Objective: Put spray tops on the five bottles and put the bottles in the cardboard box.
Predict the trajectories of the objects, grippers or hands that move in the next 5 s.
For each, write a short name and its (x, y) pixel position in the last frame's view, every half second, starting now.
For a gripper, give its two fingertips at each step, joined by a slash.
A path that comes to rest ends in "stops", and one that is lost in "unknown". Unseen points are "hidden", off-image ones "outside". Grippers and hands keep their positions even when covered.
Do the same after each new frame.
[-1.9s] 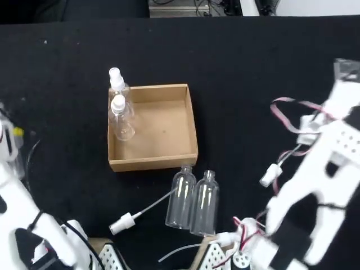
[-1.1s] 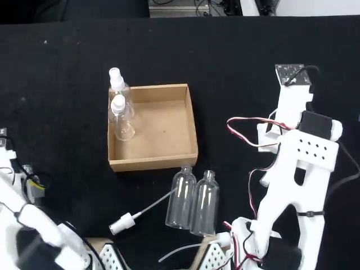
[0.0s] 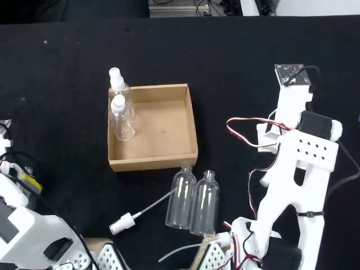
left gripper: (6, 197)/(39, 211) (7, 197)/(37, 213) (7, 197)/(32, 213) (7, 197)/(32, 212) (7, 198)/(33, 211) (6, 198)/(33, 209) stops
right gripper: (280, 143)/(293, 146) (280, 143)/(293, 146) (280, 143)/(293, 146) (280, 143)/(293, 146) (279, 147)/(292, 147) (277, 163)/(285, 153) (278, 175)/(282, 157) (282, 180)/(281, 159) (274, 181)/(279, 164) (278, 178)/(289, 171) (280, 180)/(288, 170)

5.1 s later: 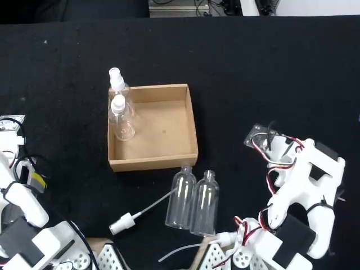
clear plastic bottle: (19, 196) (19, 196) (23, 193) (24, 183) (50, 167) (83, 149) (115, 130) (127, 134) stops
white spray top with tube: hidden hidden hidden hidden hidden hidden (192, 42) (155, 38) (165, 46) (146, 63) (140, 69)
left gripper: (6, 200)/(34, 208) (6, 200)/(34, 208) (9, 198)/(39, 205) (10, 192)/(41, 195) (37, 168)/(69, 172) (71, 141)/(104, 146) (105, 113)/(139, 120) (117, 116)/(151, 125) stops
right gripper: (280, 181)/(287, 170) (277, 183)/(284, 173) (277, 171)/(289, 168) (285, 146)/(300, 147) (256, 110)/(276, 109) (216, 72)/(244, 68) (177, 34)/(211, 28) (138, 32)/(171, 24) (149, 39)/(183, 32) (128, 59)/(161, 46) (122, 65)/(153, 52)

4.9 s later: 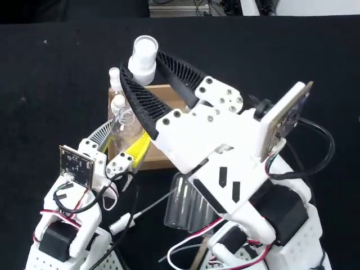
clear plastic bottle: (126, 133) (126, 133) (124, 132) (124, 132) (124, 132) (124, 132) (124, 132) (124, 132) (125, 133) (132, 133) (120, 127)
white spray top with tube: (141, 69) (136, 72) (154, 58) (152, 59) (146, 61) (135, 67) (130, 73) (128, 81) (126, 105) (131, 110) (116, 106)
left gripper: (116, 117)/(151, 125) (116, 117)/(151, 125) (112, 116)/(148, 123) (112, 116)/(148, 123) (112, 117)/(148, 123) (113, 117)/(148, 123) (113, 117)/(148, 124) (113, 117)/(148, 124) (114, 118)/(149, 125) (119, 116)/(154, 120) (107, 111)/(140, 114)
right gripper: (122, 64)/(154, 51) (119, 70)/(147, 56) (137, 53)/(171, 41) (135, 53)/(169, 41) (129, 56)/(162, 44) (117, 63)/(148, 50) (113, 70)/(142, 56) (108, 80)/(137, 62) (137, 85)/(158, 66) (206, 86)/(218, 81) (218, 97)/(225, 96)

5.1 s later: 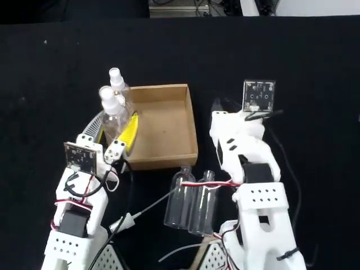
clear plastic bottle: (116, 126) (118, 127) (120, 129) (120, 130) (120, 130) (119, 125) (57, 130) (31, 135) (4, 139) hidden (1, 153)
white spray top with tube: (111, 105) (113, 106) (118, 106) (118, 108) (118, 107) (116, 101) (44, 103) (20, 111) hidden hidden hidden
left gripper: (104, 110)/(136, 113) (105, 112)/(136, 114) (109, 116)/(138, 118) (109, 118)/(138, 120) (109, 118)/(138, 119) (107, 115)/(137, 118) (44, 120)/(75, 118) (20, 126)/(43, 118) (0, 133)/(11, 120) (0, 147)/(0, 130) (0, 155)/(0, 138)

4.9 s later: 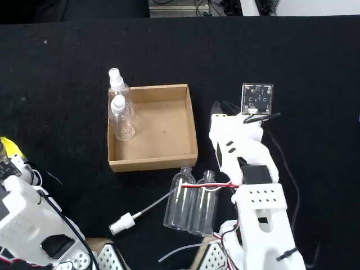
clear plastic bottle: (1, 153) hidden hidden (1, 159) (1, 159) hidden hidden hidden (11, 133) (40, 126) (75, 121)
white spray top with tube: hidden hidden hidden hidden hidden hidden hidden hidden hidden (32, 110) (69, 106)
left gripper: (0, 154)/(1, 137) (0, 159)/(0, 142) (0, 160)/(0, 142) (0, 159)/(8, 136) (0, 157)/(7, 134) (0, 156)/(6, 133) (0, 157)/(2, 138) (0, 151)/(2, 135) (3, 122)/(15, 110) (23, 112)/(53, 104) (58, 105)/(92, 101)

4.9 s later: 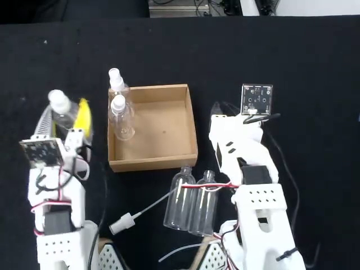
clear plastic bottle: (68, 120) (105, 126) (110, 129) (115, 132) (115, 132) (116, 131) (118, 133) (118, 136) (119, 139) (119, 142) (121, 143)
white spray top with tube: (61, 105) (102, 111) (107, 114) (111, 117) (111, 118) (112, 116) (114, 117) (113, 120) (112, 124) (110, 128) (114, 130)
left gripper: (49, 105)/(83, 99) (92, 107)/(125, 110) (97, 110)/(130, 113) (102, 114)/(134, 117) (103, 115)/(134, 117) (104, 114)/(135, 116) (106, 117)/(135, 118) (106, 120)/(135, 121) (105, 122)/(135, 123) (103, 124)/(134, 125) (103, 129)/(137, 131)

